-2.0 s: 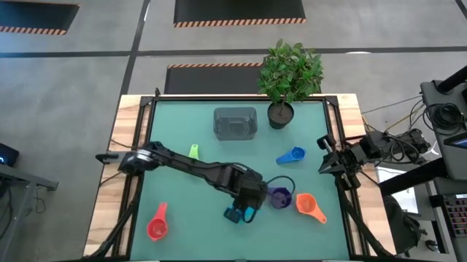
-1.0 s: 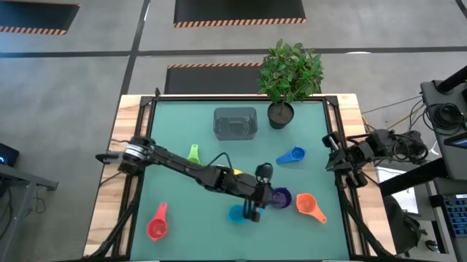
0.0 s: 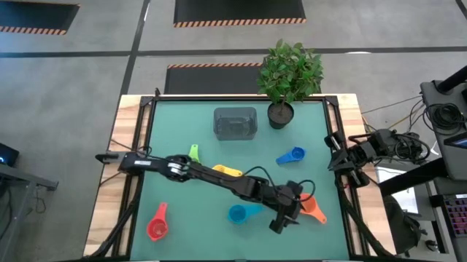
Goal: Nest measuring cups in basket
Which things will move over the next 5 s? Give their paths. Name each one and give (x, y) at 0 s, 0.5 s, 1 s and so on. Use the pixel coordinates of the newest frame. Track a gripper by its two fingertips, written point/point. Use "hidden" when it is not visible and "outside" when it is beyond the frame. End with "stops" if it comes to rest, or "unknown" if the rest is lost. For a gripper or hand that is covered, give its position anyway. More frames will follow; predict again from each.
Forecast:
robot's left gripper: (305, 211)/(299, 223) (288, 198)/(283, 207) (263, 188)/(260, 194) (242, 172)/(241, 179) (239, 169)/(238, 176) (239, 169)/(238, 176) (239, 169)/(238, 176) (241, 169)/(240, 176) stops
robot's right gripper: (319, 172)/(319, 172) (310, 170)/(310, 170) (295, 172)/(295, 172) (296, 194)/(296, 194) (313, 213)/(313, 213) (316, 224)/(316, 224) (322, 213)/(322, 213) (310, 181)/(310, 181) (302, 195)/(302, 195) (308, 208)/(308, 208) (324, 209)/(324, 209)

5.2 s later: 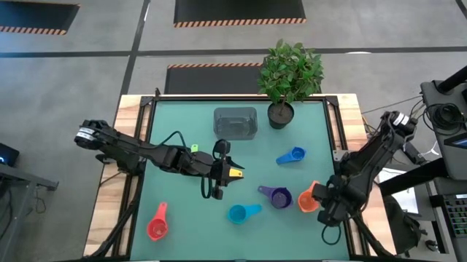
purple measuring cup: (277, 196) (277, 196) (262, 194) (250, 193) (250, 193) (250, 193) (249, 193) (247, 193) (246, 193) (246, 193) hidden
orange measuring cup: (309, 199) (304, 198) (288, 190) (275, 184) (275, 184) (276, 184) (276, 183) (277, 182) (277, 179) (270, 167) (258, 176)
robot's left gripper: (244, 169)/(243, 176) (244, 169)/(243, 176) (244, 169)/(243, 176) (254, 180)/(253, 187) (270, 193)/(268, 199) (273, 173)/(272, 182) (273, 172)/(273, 180) (274, 176)/(274, 177) (277, 172)/(277, 172) (265, 163)/(265, 163) (250, 171)/(251, 172)
robot's right gripper: (325, 205)/(325, 205) (311, 203)/(311, 203) (285, 190)/(285, 190) (290, 181)/(290, 181) (286, 177)/(286, 177) (287, 175)/(287, 175) (287, 174)/(287, 174) (287, 174)/(287, 174) (289, 175)/(289, 175) (297, 178)/(297, 178) (297, 178)/(297, 178)

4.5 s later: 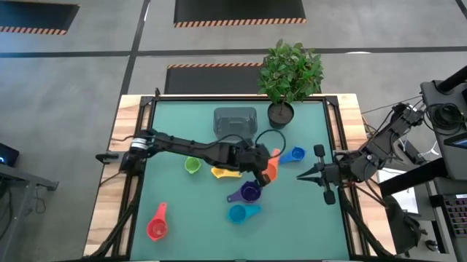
orange measuring cup: (270, 167) (258, 176) (255, 185) (254, 187) (252, 188) stops
robot's left gripper: (265, 163)/(265, 163) (250, 171)/(251, 172) (249, 185)/(250, 185) (250, 183)/(251, 184) (248, 180)/(252, 185) (248, 174)/(247, 174) (258, 170)/(258, 170) (256, 171)/(256, 171) (254, 172)/(254, 172) (246, 173)/(246, 173) (240, 176)/(240, 176)

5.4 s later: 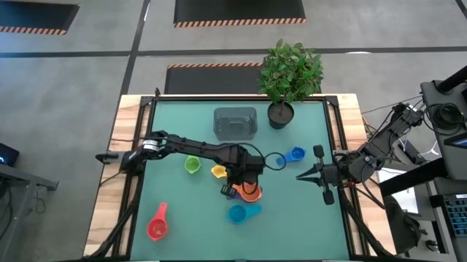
robot's left gripper: (238, 181)/(238, 181) (235, 175)/(235, 175) (234, 178)/(234, 178) (234, 182)/(234, 182) (233, 186)/(233, 186) (233, 188)/(233, 188) (232, 189)/(232, 189) (228, 184)/(228, 184) (213, 184)/(213, 184) (183, 220)/(183, 220) (167, 233)/(168, 234)

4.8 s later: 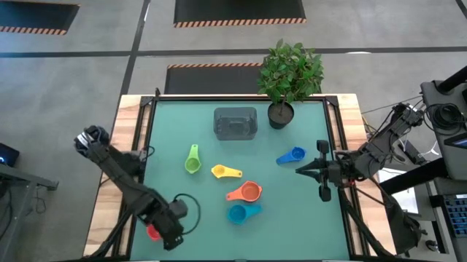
red measuring cup: (158, 223) (158, 223) (158, 223) (170, 213) (181, 204) (183, 202) (185, 201) (184, 200) (184, 200) (186, 201) (196, 198)
robot's left gripper: (171, 232)/(171, 232) (162, 234)/(166, 239) (161, 231)/(165, 237) (182, 219)/(183, 220) (195, 202)/(198, 204) (177, 222)/(177, 225) (184, 215)/(184, 215) (190, 212)/(190, 213) (188, 206)/(188, 213) (188, 210)/(188, 210) (204, 212)/(204, 212)

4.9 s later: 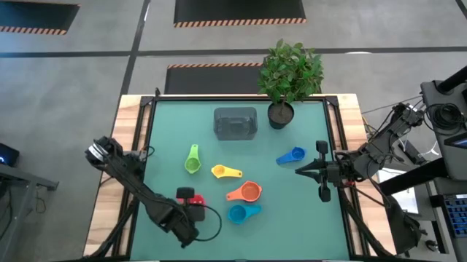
red measuring cup: (190, 202) (221, 183) (237, 186) (240, 187) (243, 189) (244, 190) stops
robot's left gripper: (197, 214)/(197, 214) (228, 191)/(228, 191) (245, 194)/(245, 194) (244, 194)/(244, 194) (248, 194)/(248, 194) (249, 196)/(249, 197) (250, 195)/(251, 197) (246, 190)/(246, 195) (238, 173)/(238, 173) (239, 175)/(239, 175) (237, 177)/(237, 177)

